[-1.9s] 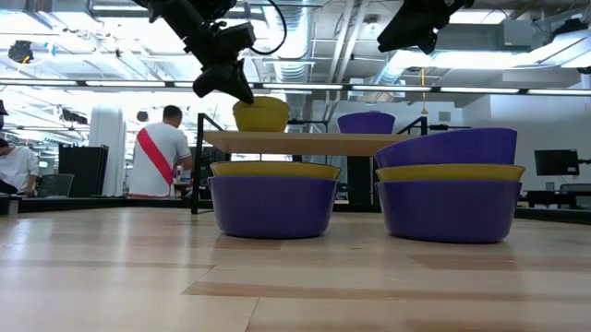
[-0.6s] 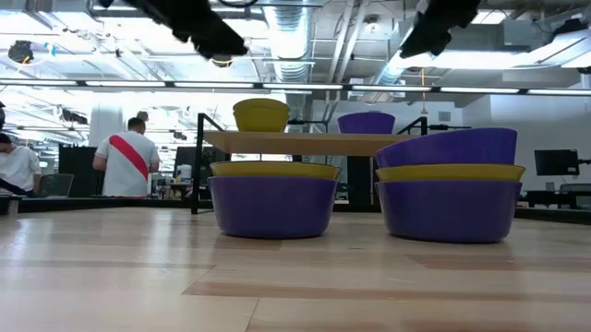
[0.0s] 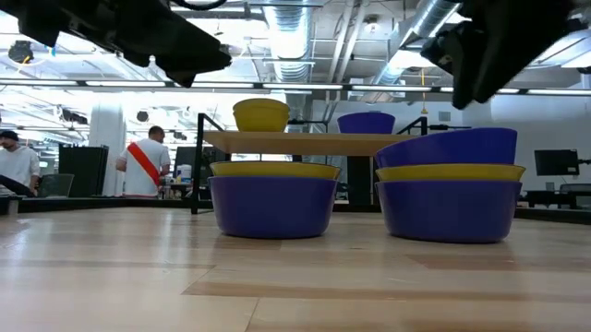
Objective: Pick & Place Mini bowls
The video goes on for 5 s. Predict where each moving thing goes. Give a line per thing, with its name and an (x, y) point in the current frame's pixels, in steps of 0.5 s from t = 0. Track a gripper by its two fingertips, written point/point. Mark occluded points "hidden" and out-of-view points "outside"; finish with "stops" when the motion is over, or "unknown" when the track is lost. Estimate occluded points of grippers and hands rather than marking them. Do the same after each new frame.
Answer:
purple bowl: (447, 162) (447, 162) (449, 153) (429, 112) (390, 77) (380, 88) (370, 99) (367, 108) (367, 116) (367, 123) (367, 123)
robot's left gripper: (231, 62)/(220, 49) (226, 53)/(213, 37) (226, 54)/(213, 37) (223, 51)/(208, 33) (223, 51)/(209, 33) (223, 50)/(209, 32) (223, 50)/(209, 32) (221, 55)/(206, 37) (221, 54)/(207, 37) (217, 51)/(202, 32) (216, 73)/(199, 58)
robot's right gripper: (480, 103)/(462, 109) (515, 149)/(491, 150) (502, 148)/(497, 148) (463, 88)/(463, 88) (388, 55)/(388, 55) (370, 79)/(370, 79) (367, 94)/(367, 94) (367, 105)/(367, 105) (370, 99)/(370, 99) (378, 44)/(378, 46) (426, 43)/(421, 47)

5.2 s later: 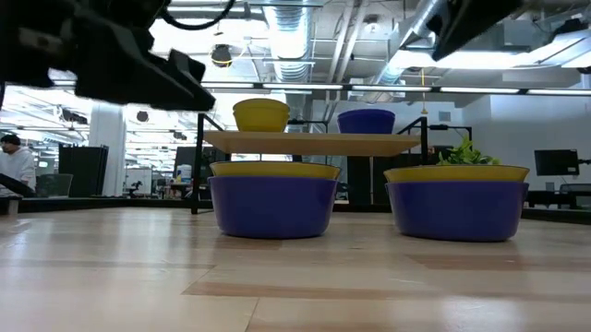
yellow bowl: (275, 193) (275, 193) (275, 193) (275, 193) (275, 193) (271, 193) (266, 193) (275, 185) (279, 181) (276, 180) (275, 188)
robot's left gripper: (217, 108)/(194, 105) (237, 126)/(211, 132) (249, 140)/(226, 145) (247, 154)/(224, 161) (235, 164)/(223, 168) (224, 171)/(220, 173) (227, 170)/(226, 171) (243, 156)/(243, 157) (245, 152)/(245, 152) (245, 151)/(244, 152) (246, 153)/(237, 158)
robot's right gripper: (443, 56)/(436, 61) (472, 75)/(462, 79) (478, 85)/(468, 87) stops

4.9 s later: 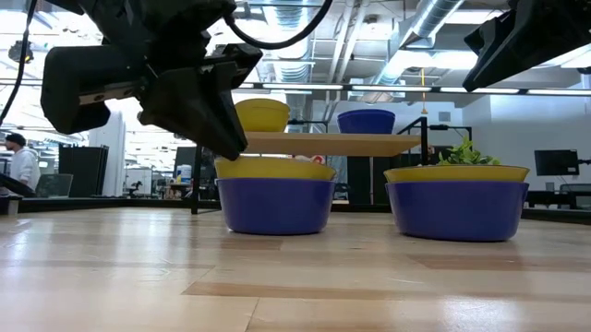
robot's left gripper: (244, 152)/(237, 156) (241, 159)/(226, 165) (242, 163)/(229, 168) (243, 170)/(230, 175) (242, 183)/(229, 189) (242, 179)/(231, 184) (236, 181)/(234, 182) (237, 181)/(234, 182) (240, 179)/(231, 183) (244, 170)/(236, 173) (236, 162)/(231, 163)

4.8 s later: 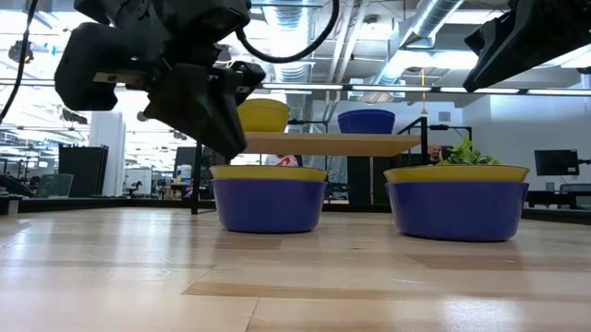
yellow bowl: (269, 193) (269, 193) (269, 193) (269, 193) (269, 193) (271, 193) (272, 193) (272, 193) (272, 168) (276, 140) (281, 113)
robot's left gripper: (241, 154)/(235, 156) (238, 158)/(230, 160) (237, 166)/(227, 168) (238, 172)/(228, 174) (238, 171)/(229, 174) (238, 171)/(229, 174) (241, 173)/(238, 174) (242, 173)/(242, 173) (245, 151)/(244, 151) (251, 111)/(251, 111) (255, 105)/(255, 105)

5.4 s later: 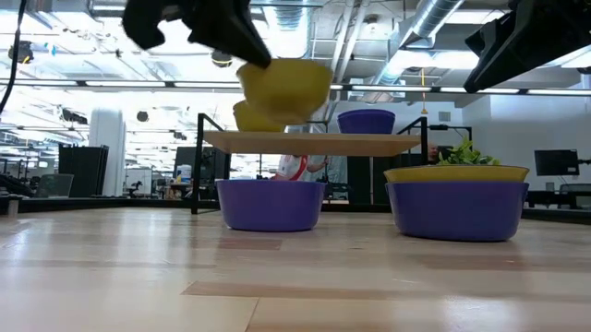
yellow bowl: (285, 91) (262, 40) (256, 69) (259, 90) (260, 100) (259, 103) stops
robot's left gripper: (269, 63)/(268, 63) (253, 17)/(253, 17) (251, 51)/(251, 51) (253, 72)/(253, 72) (258, 89)/(258, 89) (255, 91)/(255, 92) (255, 90)/(255, 93) (255, 89)/(255, 92) (253, 82)/(253, 85) (245, 54)/(244, 52) (228, 94)/(223, 89)
robot's right gripper: (477, 88)/(468, 91) (478, 90)/(468, 93) (451, 100)/(445, 102) (432, 109)/(429, 110) (432, 109)/(429, 111) (432, 109)/(429, 111) (432, 109)/(429, 111) (432, 109)/(429, 111) (432, 110)/(429, 111) (422, 98)/(420, 100) (387, 57)/(384, 63)

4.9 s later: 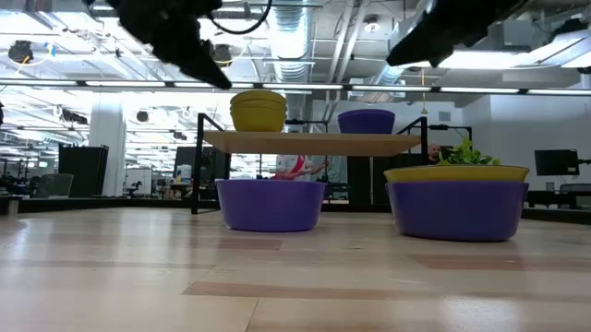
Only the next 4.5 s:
robot's left gripper: (230, 89)/(225, 85) (185, 116)/(172, 108) (164, 90)/(149, 80) (165, 89)/(151, 79) (168, 83)/(154, 73) (171, 82)/(158, 72) (171, 82)/(158, 71) (171, 82)/(158, 71) (171, 83)/(158, 72) (174, 89)/(161, 79)
robot's right gripper: (391, 58)/(388, 63) (363, 67)/(358, 71) (311, 107)/(306, 107) (298, 115)/(293, 114) (298, 114)/(294, 114) (291, 106)/(287, 106) (292, 104)/(288, 104) (304, 154)/(296, 151) (298, 178)/(291, 175) (290, 191)/(283, 187)

